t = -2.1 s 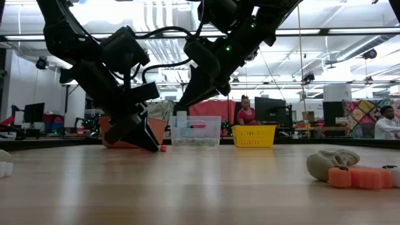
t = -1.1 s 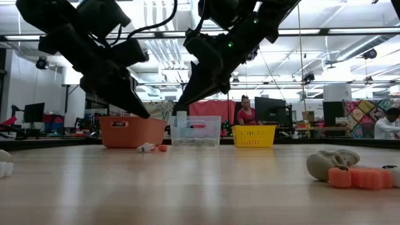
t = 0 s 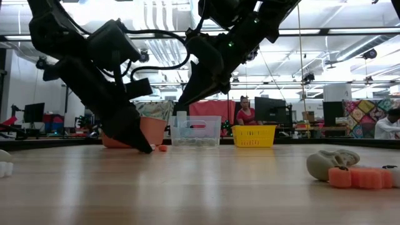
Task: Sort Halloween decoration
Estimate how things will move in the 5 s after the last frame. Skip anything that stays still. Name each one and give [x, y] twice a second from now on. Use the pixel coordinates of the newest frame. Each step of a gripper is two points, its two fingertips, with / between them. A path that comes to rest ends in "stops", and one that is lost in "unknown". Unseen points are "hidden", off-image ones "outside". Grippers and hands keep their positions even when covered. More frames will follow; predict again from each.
small white ghost toy: [148, 148] [143, 119] [136, 85] hidden hidden hidden hidden hidden hidden hidden hidden
robot's left gripper: [146, 150]/[148, 153] [141, 121]/[141, 122] [134, 89]/[135, 89] [139, 114]/[139, 114] [128, 119]/[130, 120] [145, 90]/[148, 90] [160, 53]/[161, 50] [165, 46]/[165, 42] [148, 31]/[147, 27] [141, 30]/[140, 25] [141, 32]/[140, 27]
robot's right gripper: [182, 103]/[184, 104] [182, 103]/[184, 104] [182, 103]/[184, 104] [182, 103]/[184, 104] [182, 103]/[184, 104] [195, 110]/[197, 112] [228, 121]/[230, 123] [258, 95]/[258, 99] [321, 98]/[321, 101] outside outside

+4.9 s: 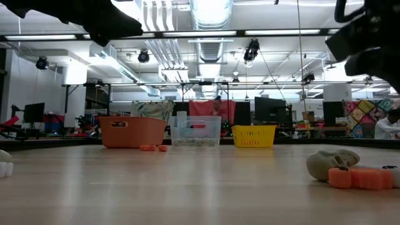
small orange pumpkin toy: hidden hidden hidden [260, 98] [255, 111] [250, 123] [246, 133] hidden hidden hidden hidden
robot's left gripper: [141, 31]/[140, 27] [141, 32]/[140, 27] [141, 32]/[140, 27] [144, 39]/[144, 33] [147, 46]/[147, 40] [147, 46]/[147, 40] [146, 46]/[146, 39] [125, 38]/[123, 27] [90, 25]/[81, 11] [53, 66]/[40, 53] [8, 125]/outside
robot's right gripper: outside outside outside [256, 96]/[256, 96] [232, 103]/[232, 102] [249, 129]/[250, 129] [243, 125]/[248, 125] [232, 102]/[235, 103] [217, 86]/[220, 88] [214, 81]/[215, 83] [213, 87]/[214, 89]

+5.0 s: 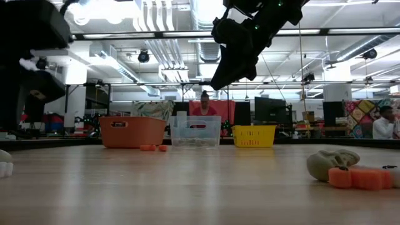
beige toy skull: [1, 160] [2, 161] [3, 161] [4, 161] [4, 161] [4, 161] [4, 161] [6, 161] [12, 161] [23, 161] [32, 157]
robot's left gripper: [8, 125]/outside [7, 166]/outside [3, 168]/outside [2, 168]/outside [8, 131]/outside [25, 126]/outside [38, 135]/outside [45, 137]/outside [45, 152]/outside [35, 158]/[15, 164] [30, 158]/[29, 158]
robot's right gripper: [213, 87]/[214, 89] [211, 88]/[213, 91] [210, 88]/[212, 90] [209, 87]/[211, 89] [209, 87]/[211, 89] [209, 87]/[211, 89] [208, 86]/[211, 88] [209, 81]/[211, 84] [207, 76]/[209, 79] stops

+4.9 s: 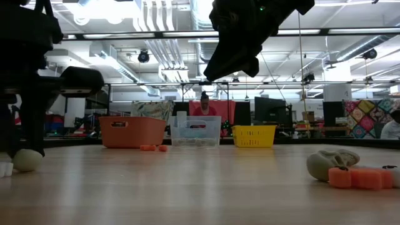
beige toy skull: [28, 160] [50, 144] hidden hidden [156, 1] [157, 1] [160, 2] [163, 2] hidden hidden [196, 117]
robot's left gripper: [29, 159]/[25, 160] [50, 143]/[50, 143] [119, 34]/[119, 34] outside [150, 1]/[150, 1] [161, 2]/[161, 2] [162, 3]/[162, 3] [161, 4]/[161, 4] [156, 23]/[160, 19] [154, 32]/[158, 29] [145, 21]/[149, 16]
robot's right gripper: [207, 76]/[209, 79] [207, 76]/[208, 79] [182, 48]/[183, 51] [178, 4]/[177, 7] outside outside/[163, 2] outside/[158, 3] outside/[159, 3] [162, 17]/[162, 21] [181, 62]/[183, 64] [196, 113]/[198, 114]

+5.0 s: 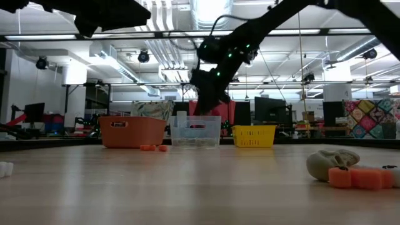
beige toy skull: [196, 117] [195, 131] [196, 140] stops
small orange pumpkin toy: [162, 148] [162, 148] [162, 148] [162, 148] [162, 148] [162, 148] hidden hidden hidden [161, 147] [198, 92]
robot's left gripper: [145, 21]/[149, 16] [140, 34]/[143, 30] [137, 37]/[141, 32] [123, 39]/[126, 34] [122, 40]/[125, 34] [123, 44]/[126, 39] stops
robot's right gripper: [196, 113]/[198, 114] [193, 125]/[197, 126] [190, 105]/[195, 107] [175, 86]/[178, 88] [157, 103]/[161, 105] [158, 116]/[162, 118] [167, 127]/[173, 127] [161, 148]/[170, 148] [162, 152]/[165, 152] [165, 145]/[167, 145] [200, 92]/[200, 93]

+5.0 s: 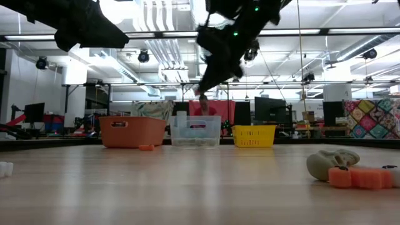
small orange pumpkin toy: [198, 92] [243, 116] [249, 127] [246, 133] [246, 133] hidden hidden hidden hidden hidden hidden
robot's left gripper: [123, 44]/[127, 40] [124, 43]/[127, 39] [124, 43]/[127, 39] [124, 44]/[128, 39] [124, 44]/[128, 39] [124, 44]/[128, 39] [127, 47]/[129, 41] [132, 51]/[134, 47] [132, 51]/[134, 47] [133, 50]/[134, 46] [134, 45]/[136, 41]
robot's right gripper: [200, 92]/[200, 93] [248, 110]/[248, 110] [251, 126]/[253, 126] [248, 127]/[250, 126] [247, 127]/[250, 127] [247, 128]/[251, 127] [240, 111]/[244, 111] [231, 66]/[232, 67] [272, 46]/[271, 51] [373, 51]/[373, 54] outside

